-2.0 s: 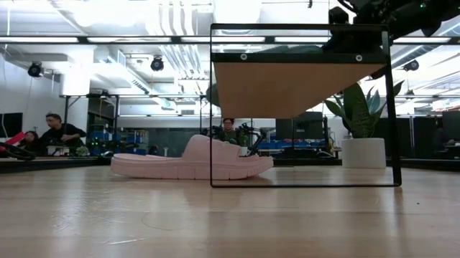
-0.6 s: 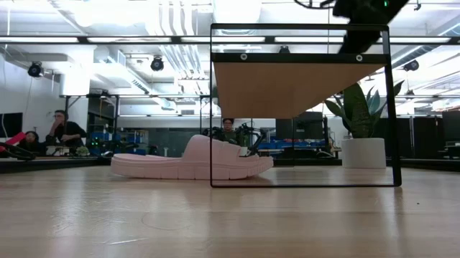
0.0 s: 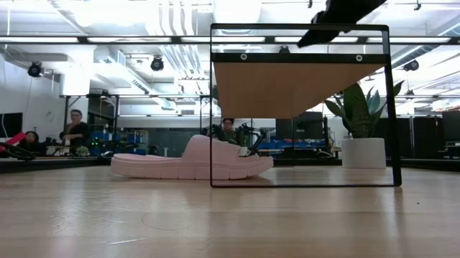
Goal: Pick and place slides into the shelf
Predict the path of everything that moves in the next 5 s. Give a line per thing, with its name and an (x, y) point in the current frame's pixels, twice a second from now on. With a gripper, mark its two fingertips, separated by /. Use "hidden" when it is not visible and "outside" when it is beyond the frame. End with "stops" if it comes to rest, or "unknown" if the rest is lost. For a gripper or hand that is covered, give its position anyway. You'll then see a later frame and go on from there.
robot's left gripper: outside outside outside outside outside outside outside (171, 15)/(171, 5) (165, 94)/(167, 86) (179, 135)/(191, 126) (197, 149)/(205, 137)
robot's right gripper: (302, 42)/(298, 46) (304, 82)/(302, 82) (306, 91)/(306, 91) (306, 94)/(306, 94) (304, 92)/(304, 92) (307, 92)/(307, 92) (307, 92)/(307, 92) (294, 29)/(292, 28) (296, 33)/(294, 31) (297, 37)/(295, 36) (299, 43)/(297, 42)

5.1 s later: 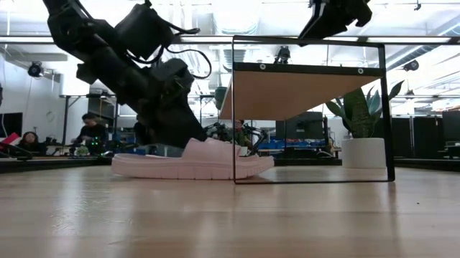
pink slide sandal: (195, 163) (195, 152) (155, 72) (160, 49) (168, 31) (174, 25) (180, 21) (201, 11) (226, 0) (238, 10) (243, 19)
robot's left gripper: (198, 145)/(203, 137) (189, 128)/(189, 128) (158, 45)/(158, 45) (152, 11)/(152, 11) outside outside outside outside outside outside outside
robot's right gripper: (300, 45)/(297, 43) (300, 46)/(298, 45) (298, 43)/(297, 43) (283, 15)/(280, 13) (260, 13)/outside (232, 16)/outside (230, 5)/outside (234, 11)/(233, 9) outside (271, 6)/(272, 5) (269, 6)/(269, 5)

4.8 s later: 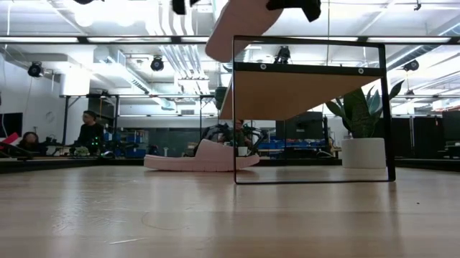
pink slide sandal: (244, 16) (240, 24) (239, 24) (241, 17) (255, 3) hidden hidden hidden hidden hidden hidden
robot's right gripper: (269, 6)/(269, 5) (268, 10)/(268, 9) (268, 9)/(268, 8) outside outside outside outside outside outside outside outside

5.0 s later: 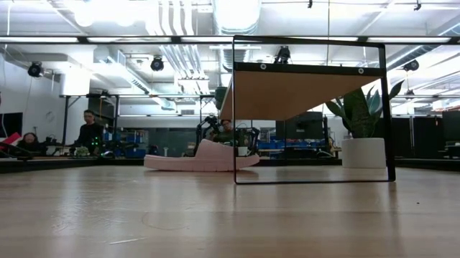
pink slide sandal: hidden (272, 7) (272, 27) (271, 38) (268, 29) (264, 28) (264, 23) (290, 0) (301, 0) (312, 0) (300, 7)
robot's left gripper: outside outside outside outside outside/(218, 6) outside/(220, 1) outside outside outside outside outside
robot's right gripper: outside (304, 19)/(303, 16) (310, 62)/(309, 59) (305, 48)/(304, 45) (304, 44)/(303, 41) (303, 40)/(301, 36) outside outside outside outside outside

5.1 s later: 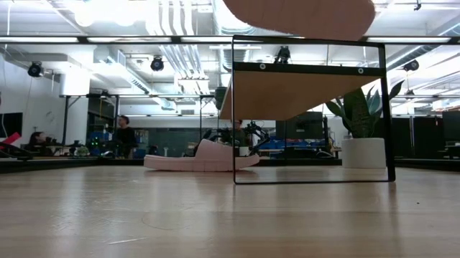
pink slide sandal: (298, 9) (284, 40) (276, 61) (277, 72) (277, 79) stops
robot's left gripper: outside outside outside outside outside outside outside outside outside outside (160, 79)/(168, 72)
robot's right gripper: outside (277, 3)/(277, 3) (265, 41)/(265, 41) (268, 56)/(268, 56) (275, 69)/(271, 64) (284, 66)/(275, 56) (312, 44)/(312, 44) (324, 79)/(324, 79) (320, 86)/(320, 86) (313, 64)/(313, 64) (298, 30)/(298, 30)

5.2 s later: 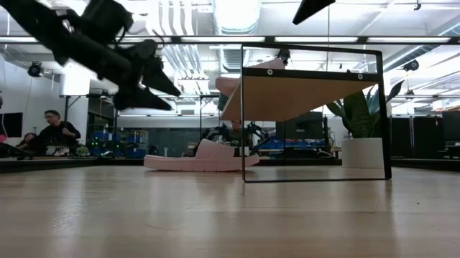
pink slide sandal: (203, 159) (203, 159) (203, 159) (200, 158) (178, 136) (148, 91) (146, 59) (162, 42) (178, 24) (191, 15) (201, 10)
robot's left gripper: (168, 102)/(176, 90) (187, 133)/(197, 122) (202, 145)/(213, 135) (207, 143)/(210, 141) (182, 136)/(182, 136) (153, 60)/(153, 60) (141, 19)/(141, 19) (153, 9)/(153, 9) outside outside outside
robot's right gripper: (296, 25)/(296, 25) (295, 25)/(295, 25) (297, 26)/(297, 26) (298, 27)/(298, 27) (299, 26)/(299, 26) (303, 19)/(303, 19) outside outside outside outside outside

